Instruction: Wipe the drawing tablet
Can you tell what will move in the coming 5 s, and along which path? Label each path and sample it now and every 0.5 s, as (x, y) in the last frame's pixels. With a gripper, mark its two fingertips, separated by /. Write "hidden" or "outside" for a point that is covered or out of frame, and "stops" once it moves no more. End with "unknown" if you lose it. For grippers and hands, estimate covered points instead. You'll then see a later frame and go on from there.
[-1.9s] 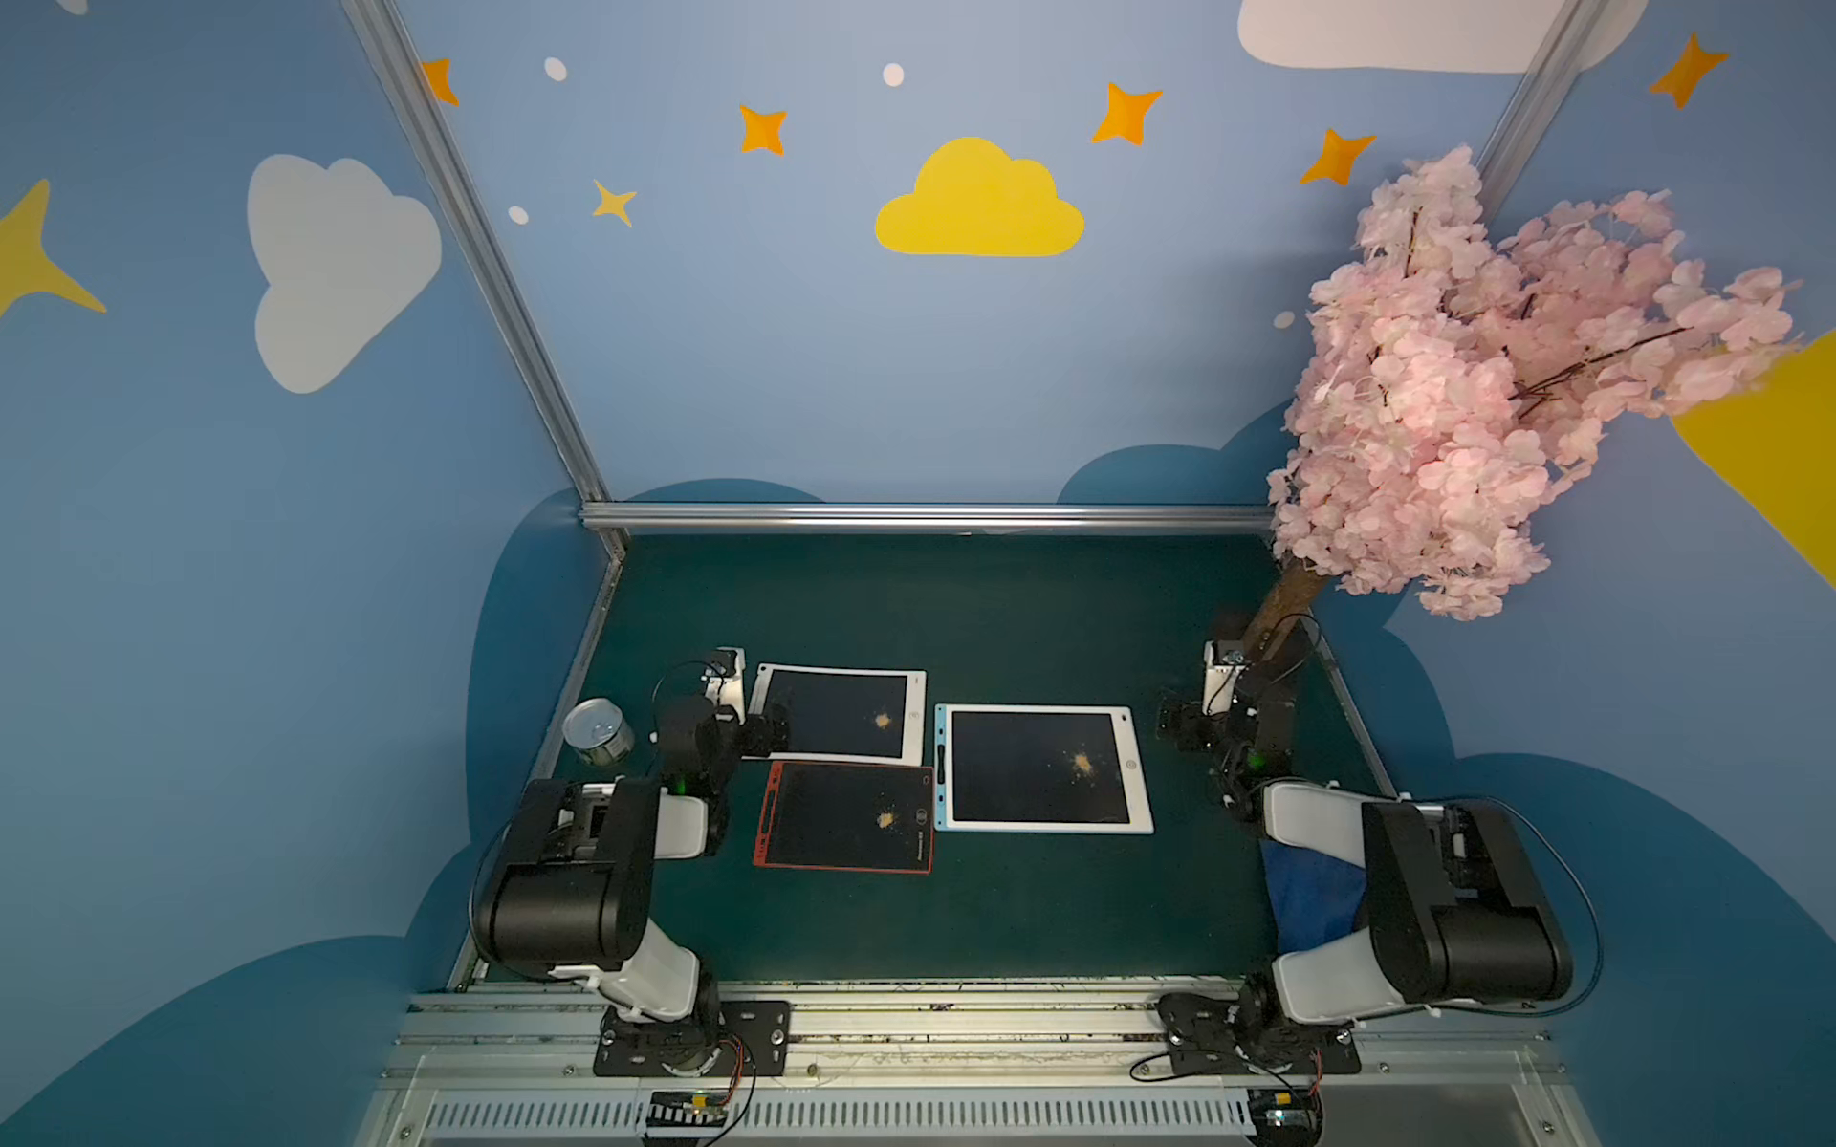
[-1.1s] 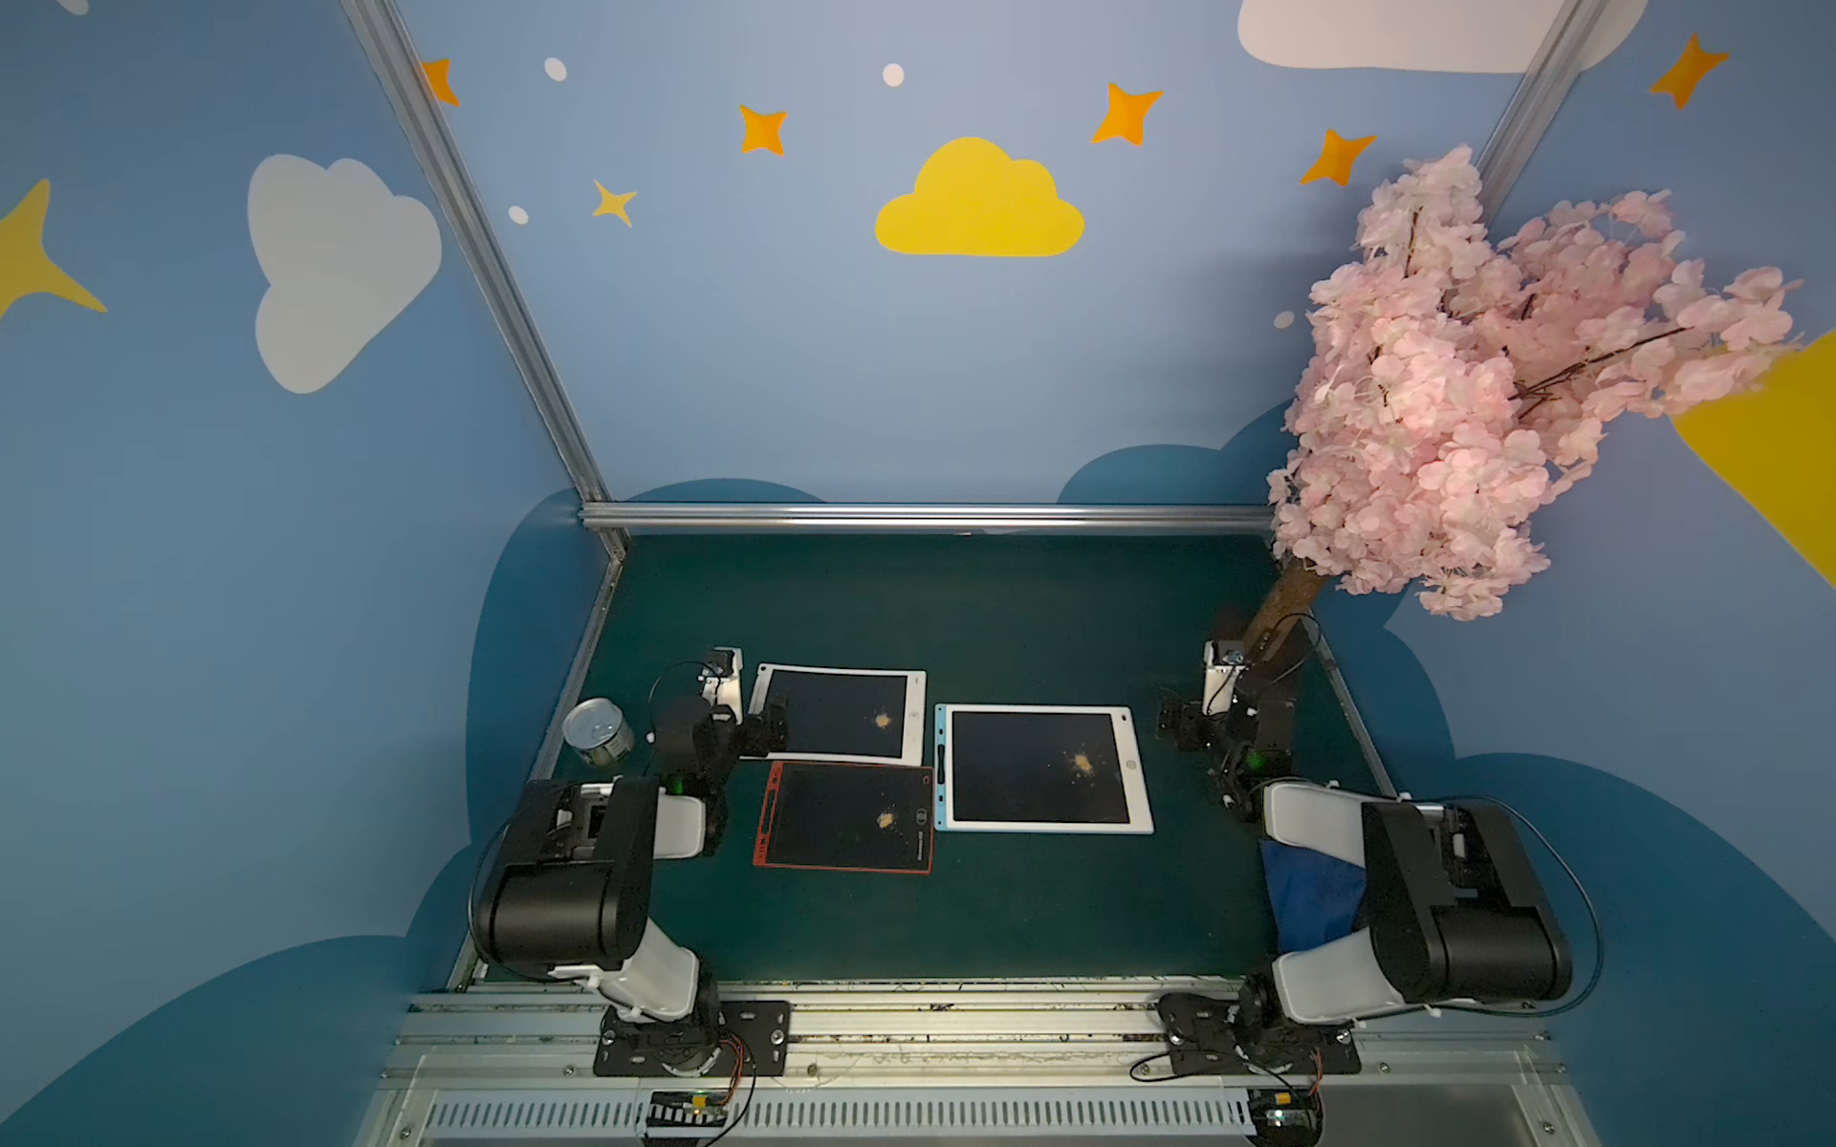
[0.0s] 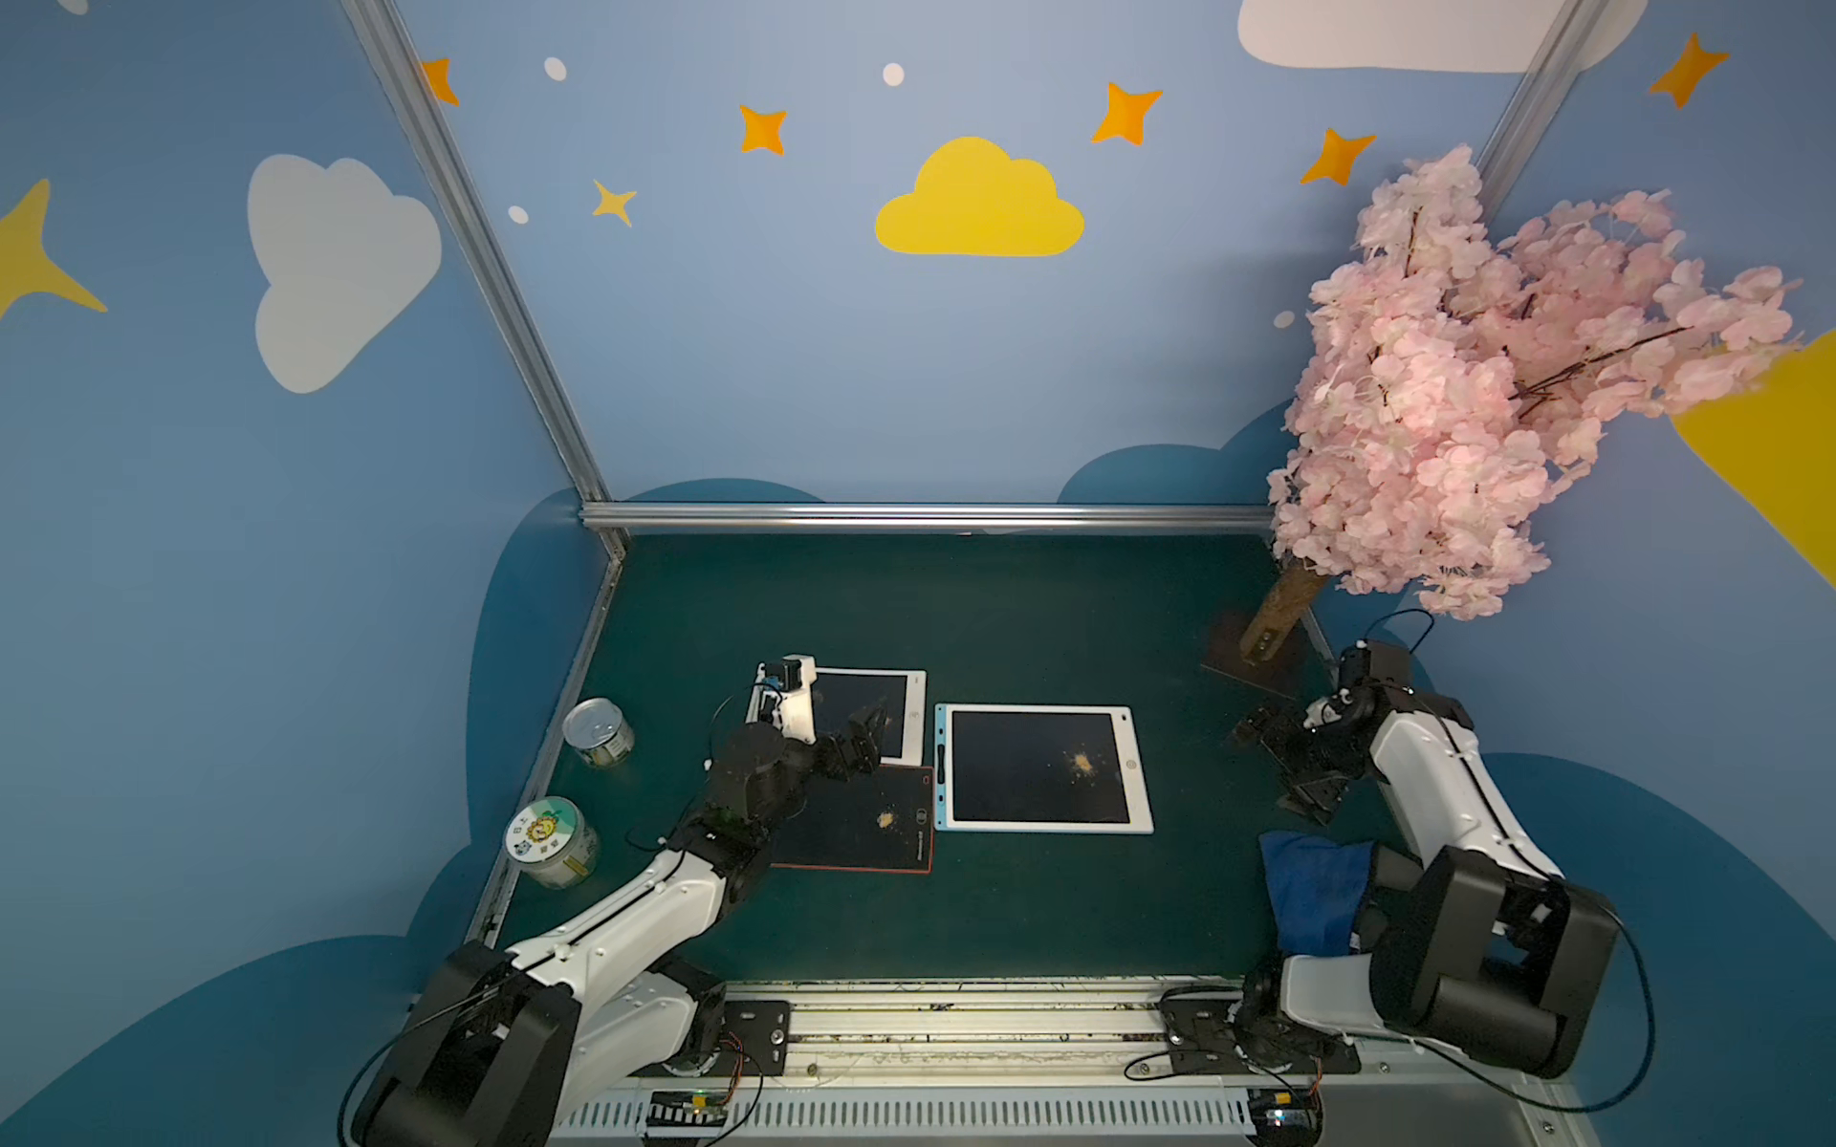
blue cloth: (1331, 895) (1331, 895) (1297, 880) (1241, 790) (1218, 764) (1216, 780) (1214, 796) (1214, 788) (1198, 748) (1190, 766) (1184, 767)
left gripper: (881, 723)/(875, 757) (886, 723)/(884, 757) (881, 720)/(878, 754) (881, 720)/(878, 756) (885, 720)/(882, 758) (893, 721)/(889, 759) (901, 722)/(895, 760) (910, 721)/(904, 758) (951, 716)/(942, 748) (958, 733)/(952, 763) (954, 742)/(948, 766)
right gripper: (1242, 725)/(1282, 803) (1291, 803)/(1340, 900) (1274, 834)/(1288, 869) (1227, 765)/(1237, 785) (1203, 743)/(1212, 756) (1195, 752)/(1206, 764) (1188, 762)/(1199, 771) (1199, 754)/(1209, 763) (1212, 733)/(1218, 747) (1201, 746)/(1206, 760) (1189, 748)/(1195, 763)

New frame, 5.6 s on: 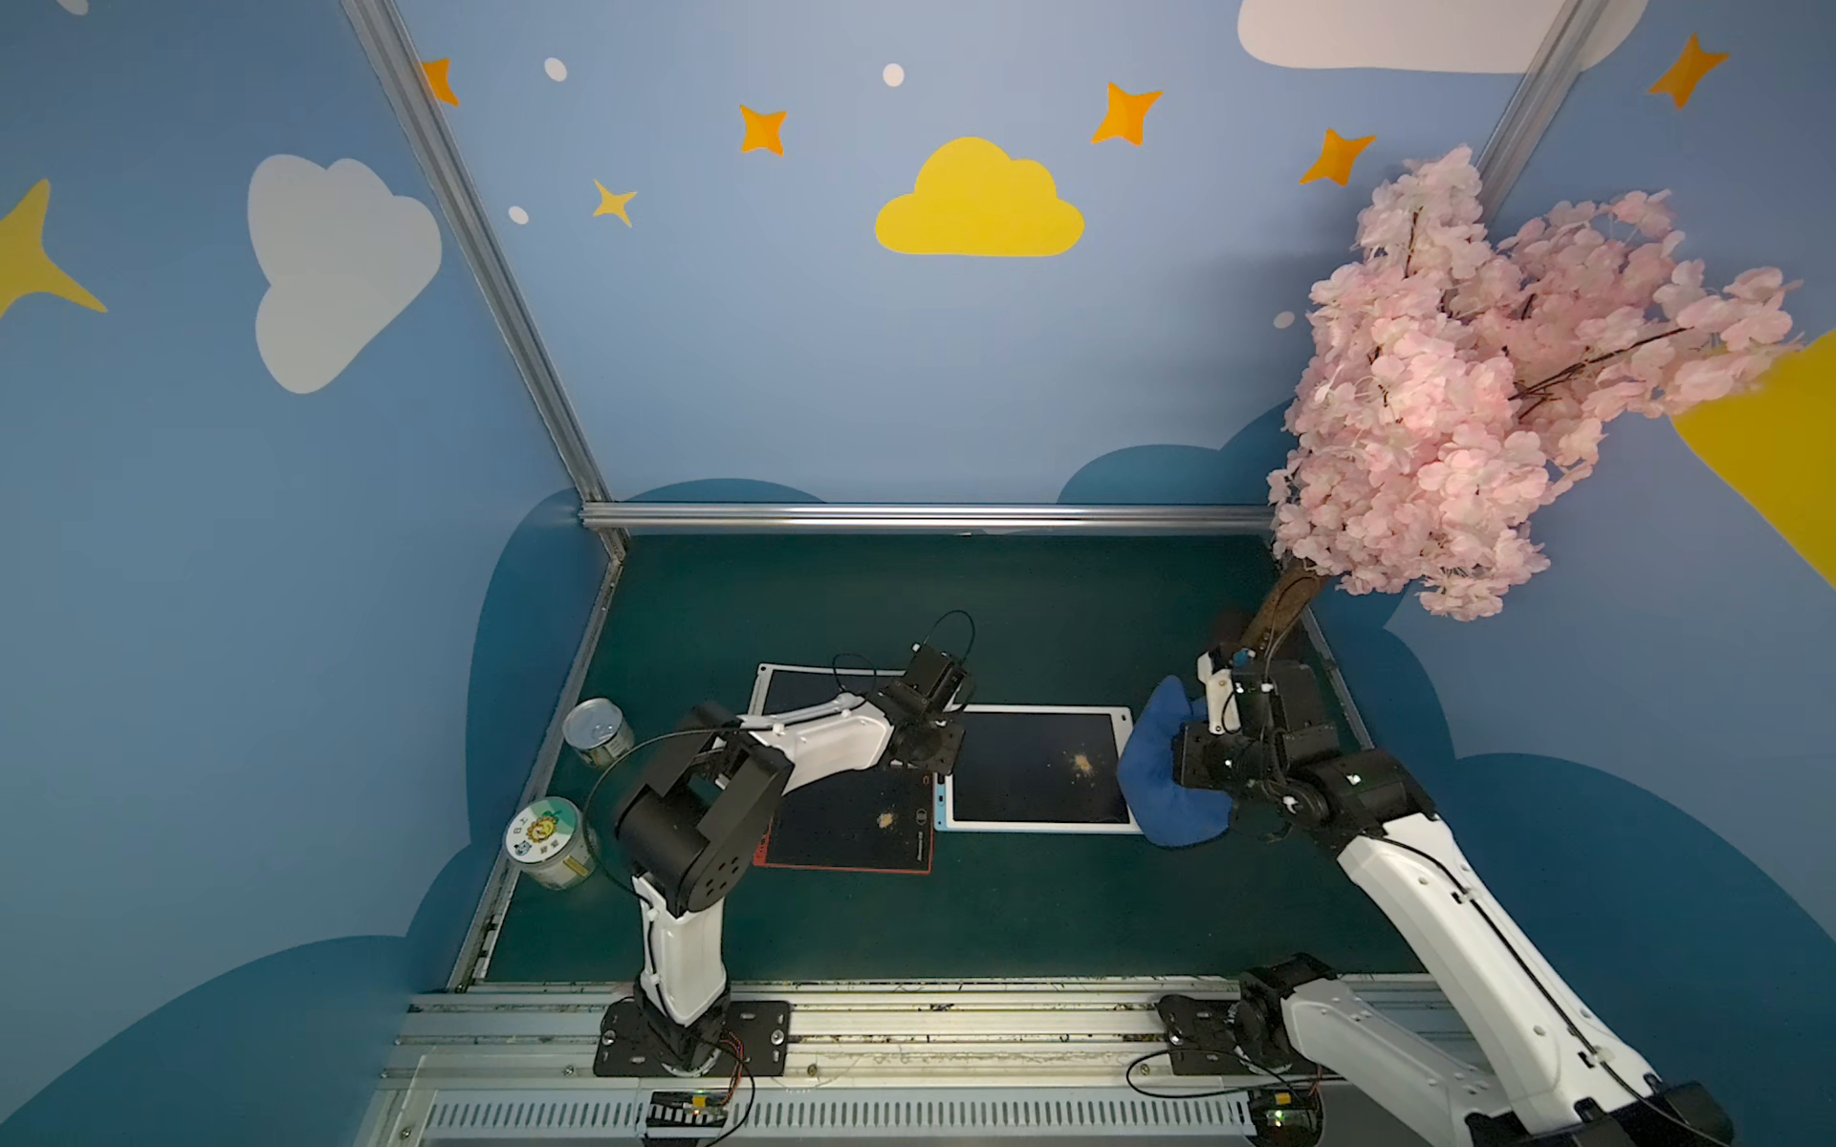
blue cloth: (1176, 768) (1132, 759) (1088, 749) (1053, 740) (1024, 754) (1015, 783) (1044, 780) (1073, 784) (1105, 798) (1152, 812) (1227, 820)
right gripper: (1176, 751)/(1182, 766) (1125, 738)/(1131, 754) (1073, 725)/(1079, 742) (1041, 713)/(1047, 730) (1010, 711)/(1018, 728) (1007, 743)/(1018, 754) (1050, 743)/(1059, 754) (1081, 749)/(1091, 758) (1110, 758)/(1122, 767) (1153, 768)/(1165, 777) (1221, 773)/(1232, 782)

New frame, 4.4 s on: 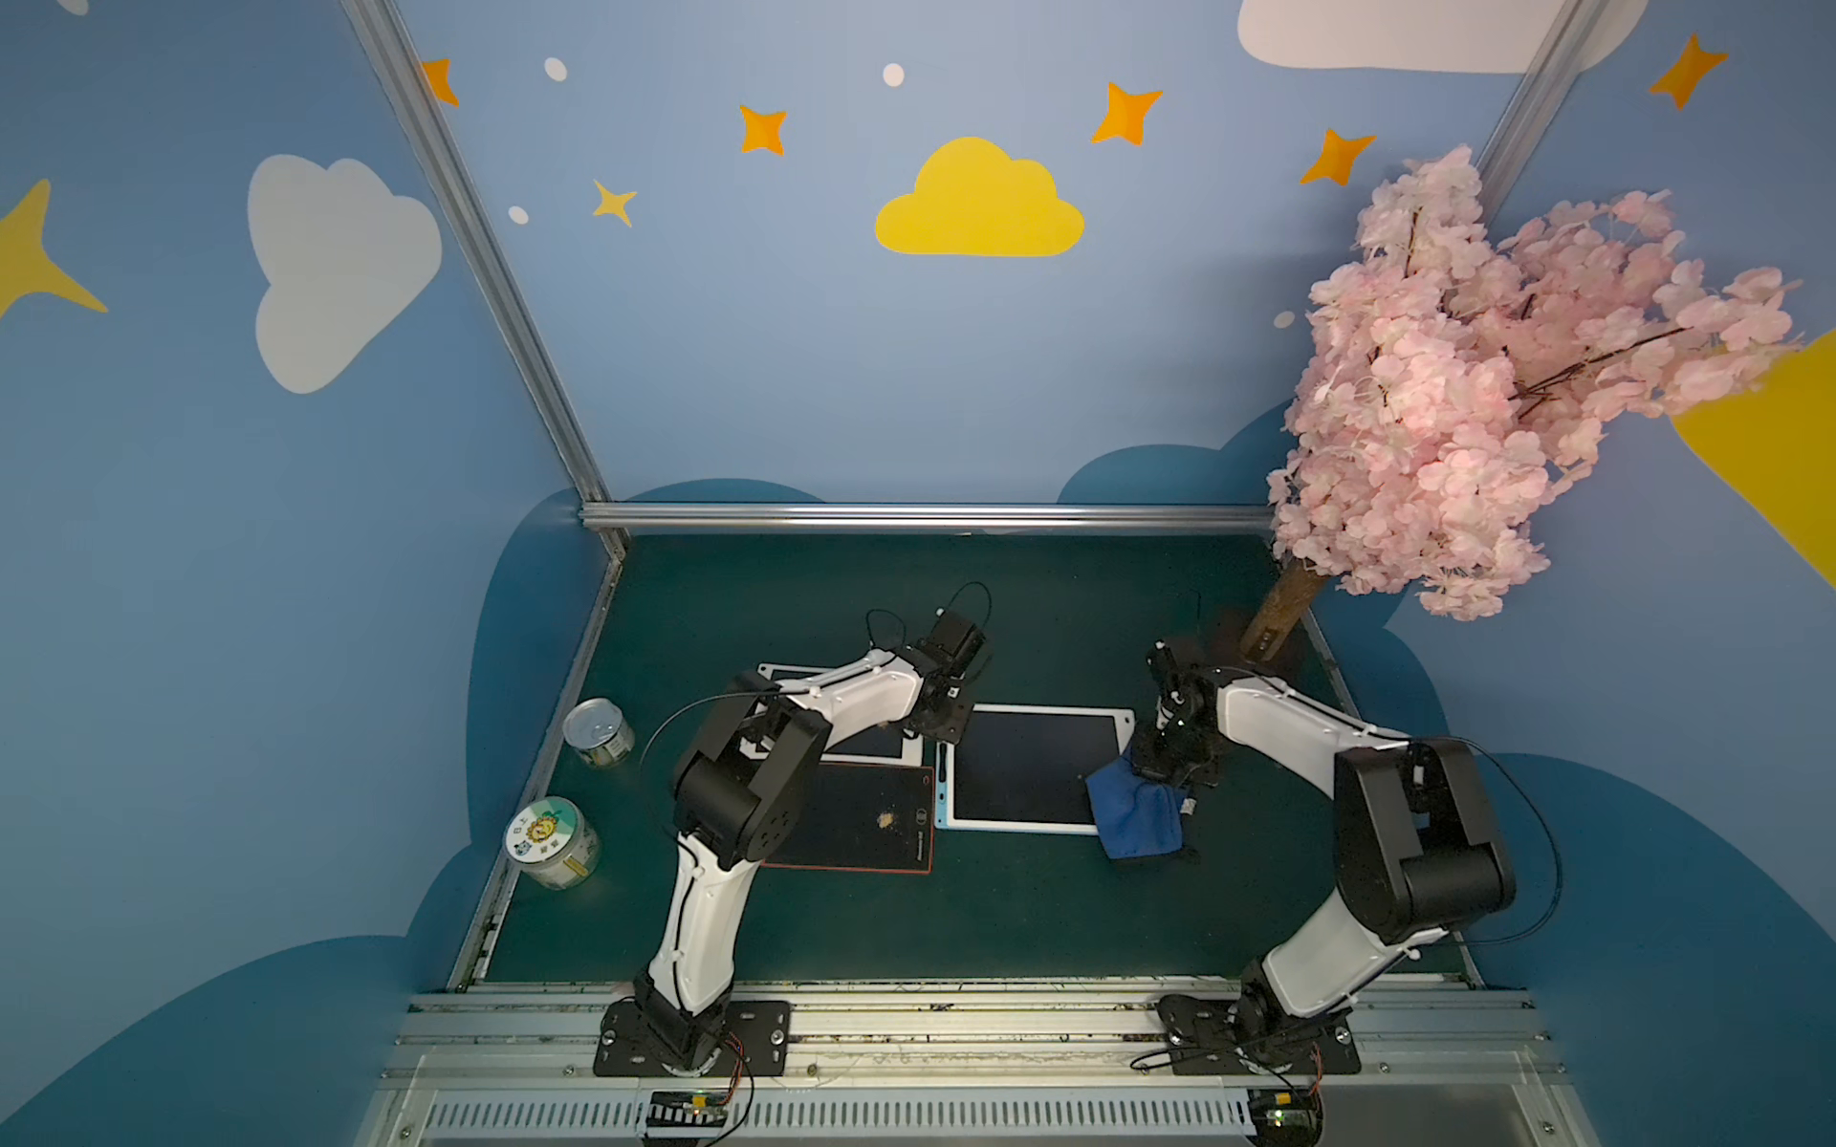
blue cloth: (1136, 809) (1216, 823) (1271, 806) (1314, 817) (1253, 798) (1236, 806) (1222, 832) (1208, 834) (1179, 829) (1145, 822) (1125, 818)
left gripper: (955, 731)/(950, 743) (955, 731)/(950, 743) (955, 734)/(950, 746) (955, 757)/(950, 771) (1014, 764)/(1003, 779) (1110, 797)/(1099, 812) (1190, 832)/(1162, 872) (1216, 814)/(1205, 823) (1198, 807)/(1191, 816) (1176, 799)/(1171, 808) (1152, 772)/(1146, 781)
right gripper: (1139, 766)/(1150, 774) (1211, 777)/(1222, 786) (1262, 757)/(1274, 768) (1285, 768)/(1297, 777) (1249, 760)/(1257, 774) (1254, 797)/(1259, 812) (1239, 812)/(1245, 829) (1213, 820)/(1219, 834) (1185, 815)/(1191, 831) (1145, 806)/(1149, 827) (1117, 814)/(1125, 833)

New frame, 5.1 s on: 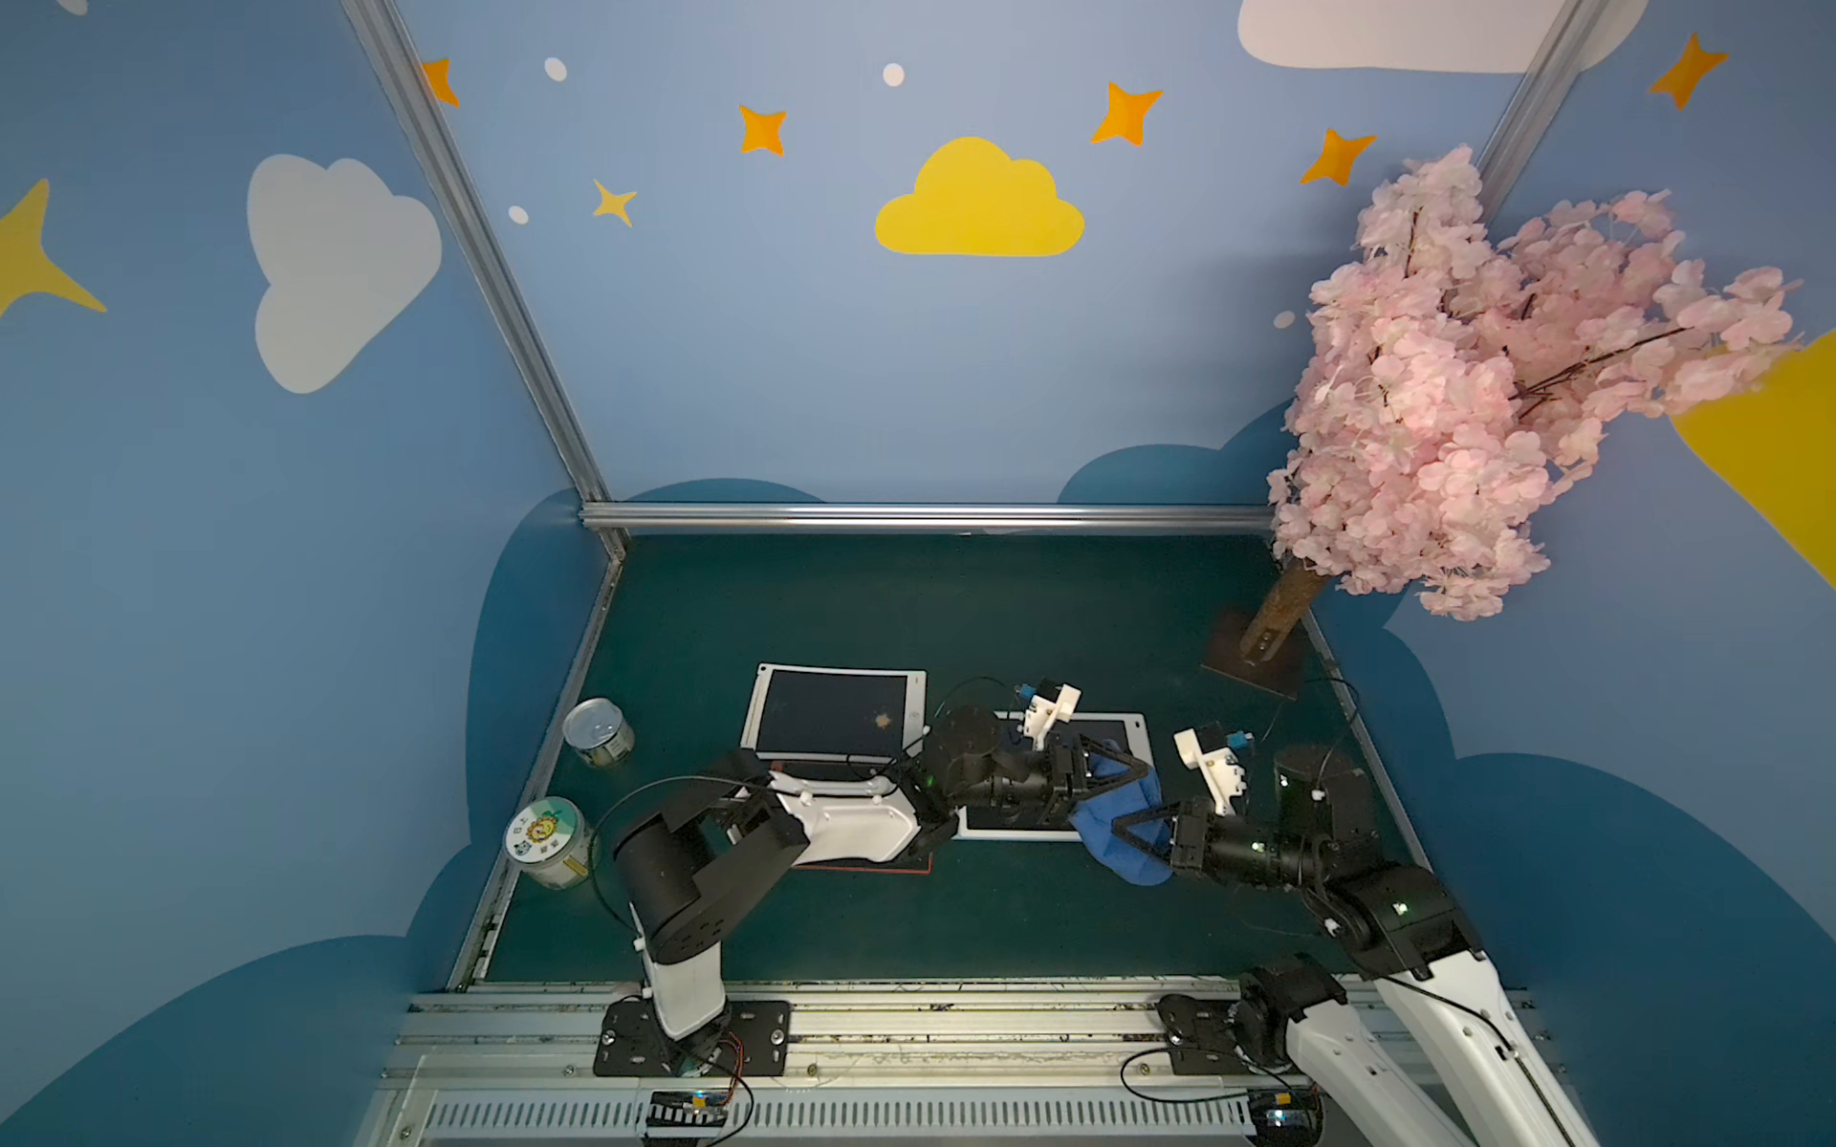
blue cloth: (1122, 817) (1110, 786) (1112, 796) (1113, 806) (1116, 814) (1170, 794) (1173, 809) (1147, 785) (1121, 761) (1103, 800) (1120, 824)
left gripper: (1147, 766)/(1142, 774) (1133, 760)/(1130, 768) (1130, 777)/(1126, 786) (1127, 794)/(1122, 803) (1136, 800)/(1130, 812) (1067, 763)/(1064, 774) (987, 740)/(978, 774) (976, 751)/(969, 774) (965, 762)/(959, 774) stops
right gripper: (1113, 817)/(1122, 834) (1150, 783)/(1156, 806) (1132, 777)/(1136, 796) (1113, 771)/(1116, 786) (1116, 757)/(1119, 768) (1170, 734)/(1170, 746) (1173, 757)/(1179, 771) (1143, 738)/(1150, 752) (1112, 718)/(1121, 733) (1098, 759)/(1109, 771) (1117, 781)/(1129, 792)

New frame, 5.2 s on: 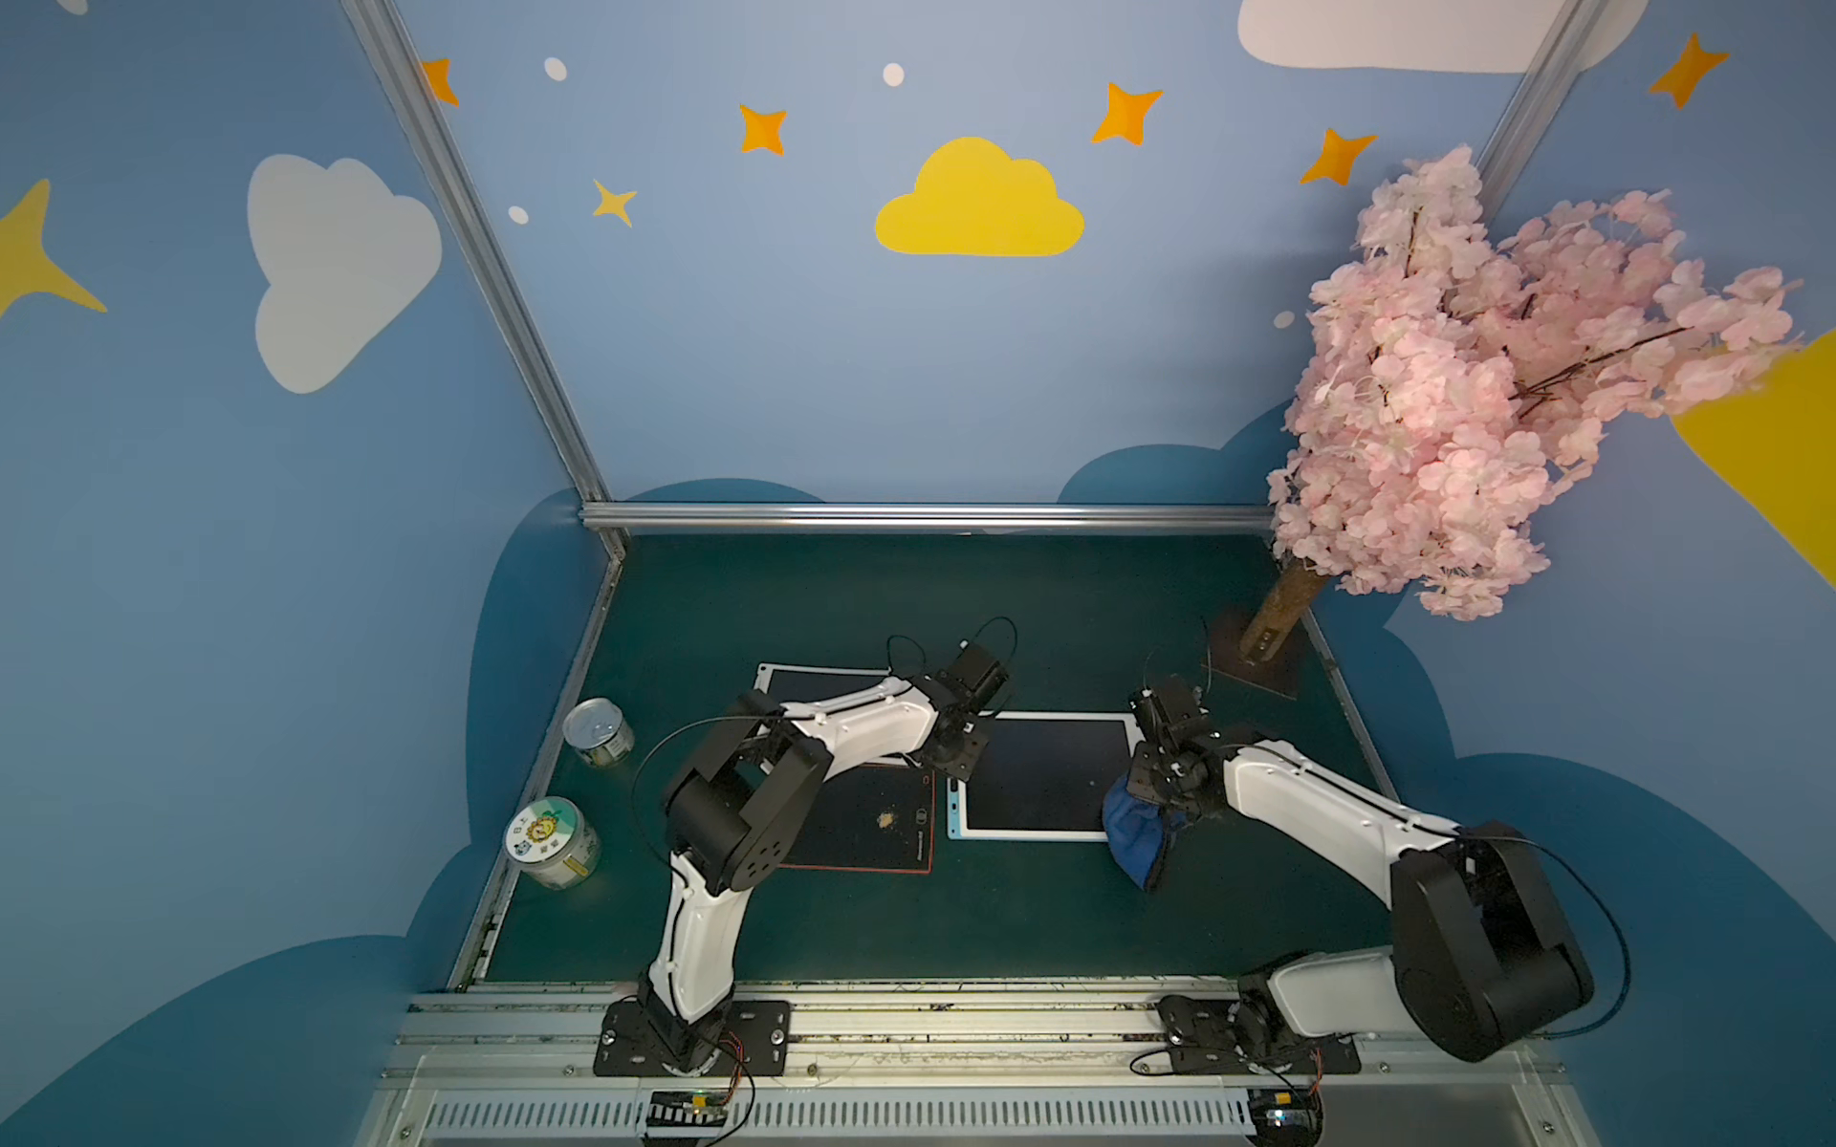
blue cloth: (1136, 829) (1127, 791) (1122, 791) (1122, 779) (1122, 766) (1175, 760) (1258, 788) (1337, 825) (1300, 775) (1294, 785) (1297, 803)
right gripper: (1133, 783)/(1145, 794) (1113, 748)/(1127, 757) (1110, 748)/(1125, 757) (1106, 736)/(1120, 744) (1102, 723)/(1116, 731) (1174, 714)/(1185, 726) (1267, 741)/(1276, 754) (1347, 781)/(1359, 794) (1316, 725)/(1336, 760) (1278, 710)/(1319, 789) (1221, 722)/(1261, 785)

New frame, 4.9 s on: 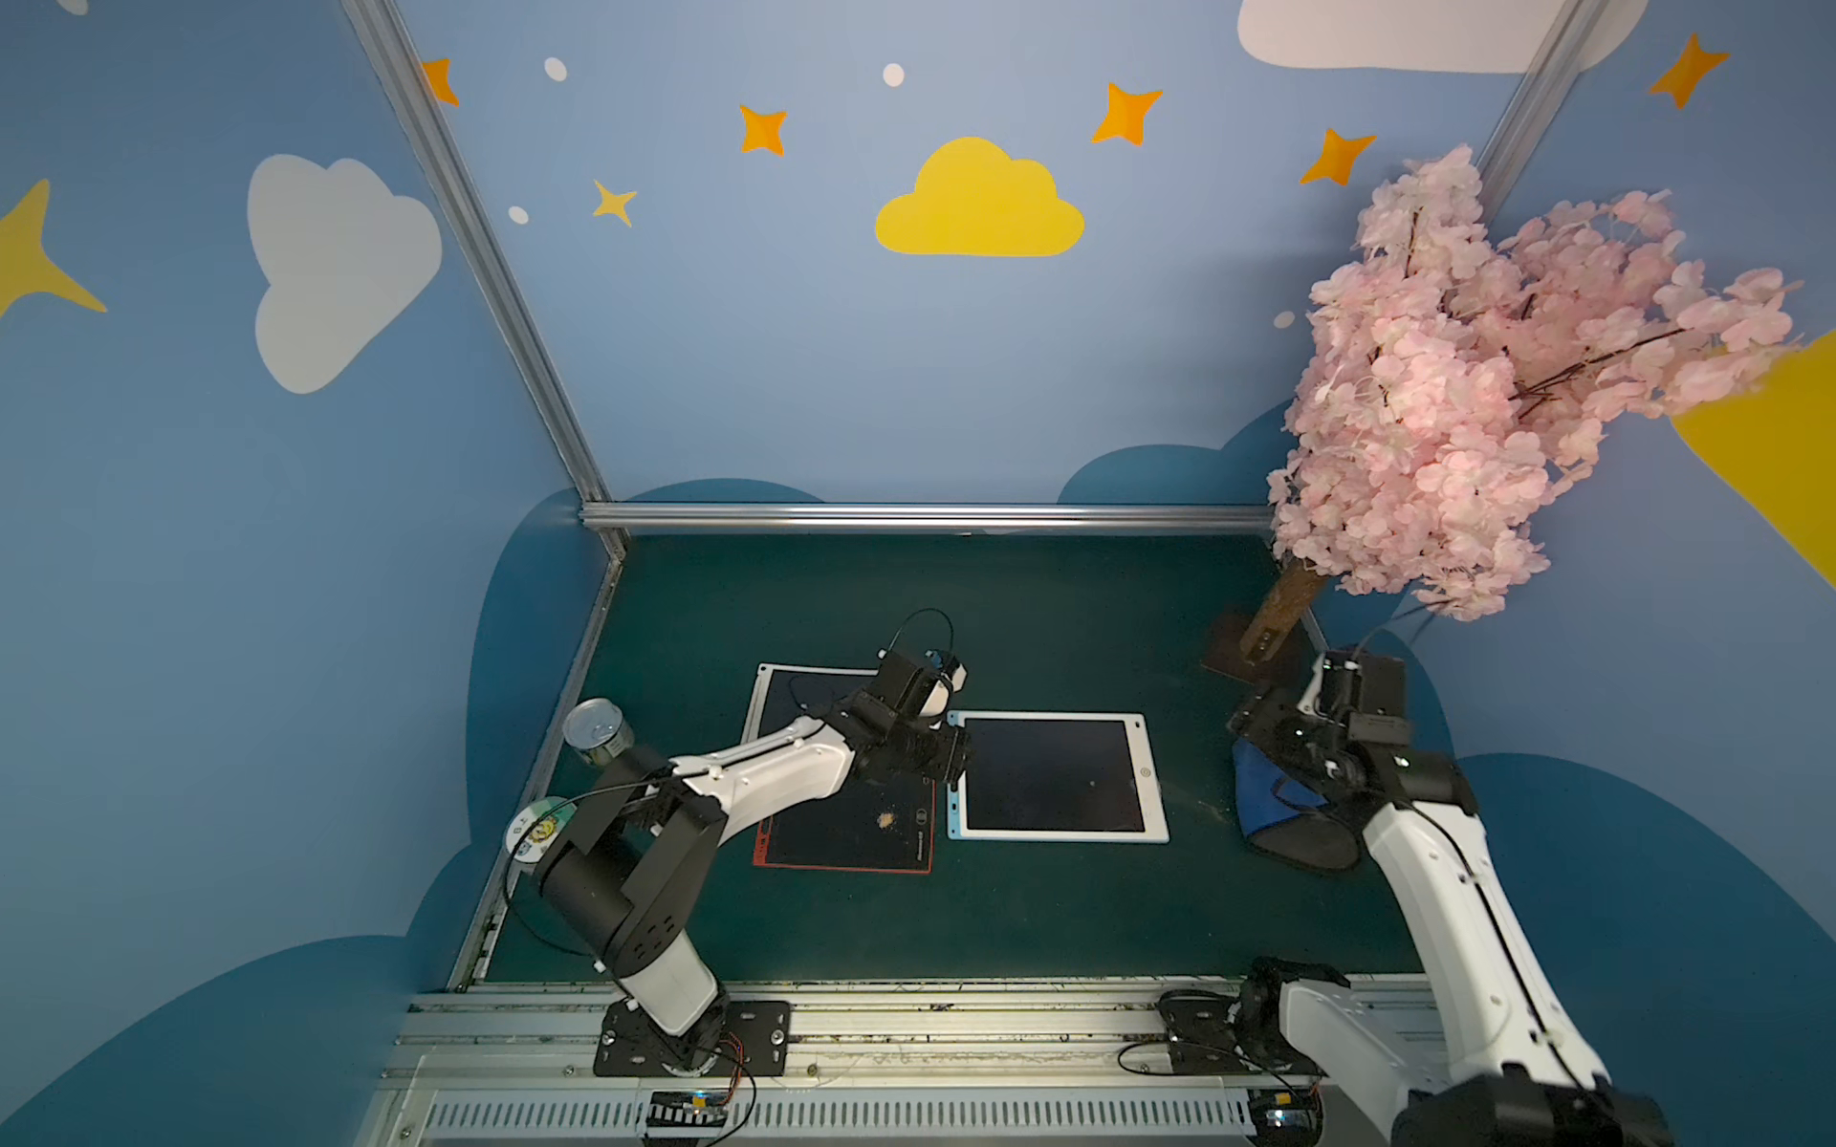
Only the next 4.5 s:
left gripper: (967, 746)/(955, 783) (961, 746)/(955, 777) (964, 742)/(958, 771) (969, 736)/(960, 765) (956, 726)/(947, 757) (960, 728)/(952, 760) (964, 728)/(955, 760) (965, 731)/(957, 761) (1004, 771)/(990, 796) (1115, 856)/(1073, 873)
right gripper: (1234, 720)/(1280, 789) (1136, 734)/(1142, 763) (1130, 737)/(1133, 765) (1129, 742)/(1135, 759) (1115, 730)/(1122, 742) (1108, 713)/(1127, 735) (1127, 719)/(1130, 734) (1139, 725)/(1139, 733) (1144, 723)/(1144, 731) (1160, 732)/(1160, 740)

